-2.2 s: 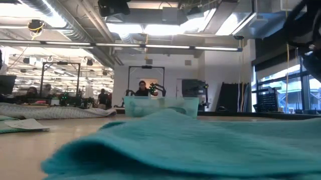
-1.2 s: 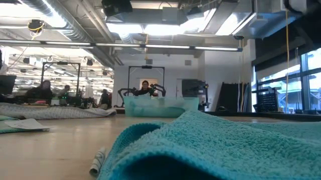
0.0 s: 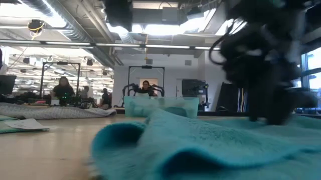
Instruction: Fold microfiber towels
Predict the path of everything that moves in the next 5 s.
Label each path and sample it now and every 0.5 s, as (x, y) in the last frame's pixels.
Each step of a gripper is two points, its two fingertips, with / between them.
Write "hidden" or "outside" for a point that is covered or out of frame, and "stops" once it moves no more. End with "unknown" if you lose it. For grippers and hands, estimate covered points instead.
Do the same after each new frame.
teal microfiber towel: (213, 147) (207, 124) (213, 123) (213, 123) (213, 123) (213, 123) (213, 123) (212, 123) (208, 123) (207, 122) (206, 122)
robot's left gripper: (131, 30)/(130, 21) (116, 39)/(114, 32) (162, 12)/(162, 1) (172, 60)/(172, 53) (162, 105)/(162, 107) (167, 106)/(165, 108) (167, 109)/(165, 113) (164, 120)/(162, 126) (159, 118)/(158, 124) (151, 116)/(151, 121) (148, 102)/(148, 102)
robot's right gripper: (254, 130)/(269, 140) (222, 116)/(232, 123) (223, 42)/(230, 56) outside outside outside/(279, 1) outside/(276, 1) outside/(274, 2) outside/(273, 1) (288, 6)/(294, 34) (272, 41)/(283, 68)

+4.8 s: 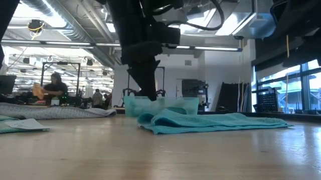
teal microfiber towel: (206, 122) (206, 122) (206, 122) (206, 122) (206, 122) (206, 122) (205, 122) (204, 122) (203, 122) (198, 121) (180, 113)
robot's left gripper: (153, 99)/(154, 100) (162, 99)/(162, 99) (148, 113)/(147, 115) (148, 110)/(147, 111) (155, 105)/(153, 106) (150, 116)/(148, 119) (154, 114)/(153, 118) (150, 121)/(148, 125) (151, 121)/(150, 123) (149, 111)/(149, 111) (145, 77)/(145, 77)
robot's right gripper: (276, 40)/(287, 66) (266, 36)/(275, 64) (213, 46)/(218, 66) (198, 74)/(203, 91) (191, 77)/(198, 92) (190, 76)/(197, 91) (190, 76)/(198, 92) (191, 77)/(198, 92) (191, 77)/(199, 93) (191, 78)/(199, 93) (193, 81)/(201, 96)

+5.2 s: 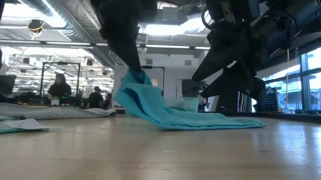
teal microfiber towel: (173, 110) (156, 105) (149, 102) (145, 110) (145, 116) (153, 118) (136, 119) (136, 119) (136, 116) (141, 106) (133, 106)
robot's left gripper: (139, 72)/(139, 72) (133, 58)/(133, 58) (131, 58)/(131, 58) (105, 80)/(105, 80) (70, 109)/(70, 109) (73, 114)/(73, 114) (96, 99)/(96, 99) (91, 100)/(91, 100) (81, 100)/(81, 100) (116, 59)/(116, 59) (119, 64)/(119, 64)
robot's right gripper: (193, 81)/(201, 96) (206, 100)/(214, 111) (197, 118)/(205, 123) (204, 134)/(209, 137) (216, 137)/(220, 141) (223, 134)/(225, 138) (202, 88)/(205, 97) (186, 107)/(191, 112) (190, 122)/(195, 125) (206, 115)/(210, 117) (190, 69)/(195, 78)

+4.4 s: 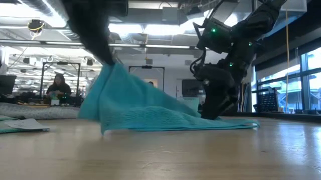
teal microfiber towel: (143, 106) (135, 106) (128, 106) (140, 99) (171, 109) (181, 111) (186, 112) (187, 114) (187, 116) (190, 118) (190, 118)
robot's left gripper: (111, 66)/(111, 66) (119, 60)/(119, 60) (119, 67)/(119, 67) (140, 54)/(140, 54) (182, 61)/(182, 61) (194, 77)/(194, 77) (191, 80)/(191, 80) (199, 88)/(201, 87) (193, 87)/(199, 82) (169, 68)/(173, 64) (134, 20)/(136, 14)
robot's right gripper: (206, 124)/(210, 125) (189, 68)/(193, 76) (191, 79)/(197, 88) (202, 52)/(208, 65) outside outside outside outside outside (212, 4)/(218, 25) (182, 75)/(191, 79)

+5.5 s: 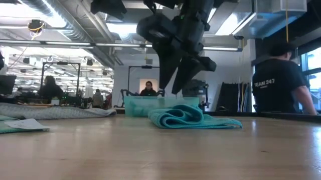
teal microfiber towel: (190, 118) (190, 120) (190, 120) (190, 120) (192, 120) (201, 118) (203, 118) (203, 118) (203, 118) (203, 119) (202, 120)
robot's left gripper: (124, 18)/(127, 13) (124, 18)/(126, 12) (123, 14)/(126, 7) (122, 15)/(124, 8) (119, 17)/(121, 10) (119, 17)/(122, 11) (119, 18)/(122, 11) (119, 17)/(122, 11) (119, 14)/(121, 6) (122, 18)/(124, 11) (123, 19)/(125, 12)
robot's right gripper: (162, 88)/(174, 93) (168, 108)/(180, 112) (176, 109)/(192, 111) (166, 114)/(181, 115) (179, 115)/(191, 115) (220, 98)/(223, 98) (285, 93)/(303, 86) (241, 91)/(263, 93) (199, 71)/(220, 80) (269, 109)/(288, 102) (197, 71)/(210, 75)

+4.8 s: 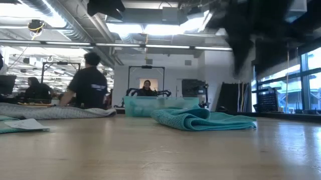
teal microfiber towel: (202, 120) (202, 120) (202, 120) (202, 120) (219, 120) (236, 119) (252, 118) (254, 121) (255, 123) stops
robot's left gripper: (123, 18)/(125, 11) (122, 19)/(125, 12) (122, 18)/(125, 12) (122, 19)/(126, 13) (121, 18)/(125, 11) (121, 18)/(125, 11) (121, 18)/(125, 11) (121, 17)/(125, 10) (121, 17)/(124, 8) (161, 11)/outside (201, 59)/(189, 71)
robot's right gripper: (238, 80)/(256, 81) (193, 99)/(201, 97) (178, 106)/(184, 103) (188, 118)/(193, 112) (194, 118)/(197, 116) (226, 121)/(226, 121) (262, 106)/(262, 106) (311, 127)/(320, 126) outside (288, 11)/(304, 27) outside

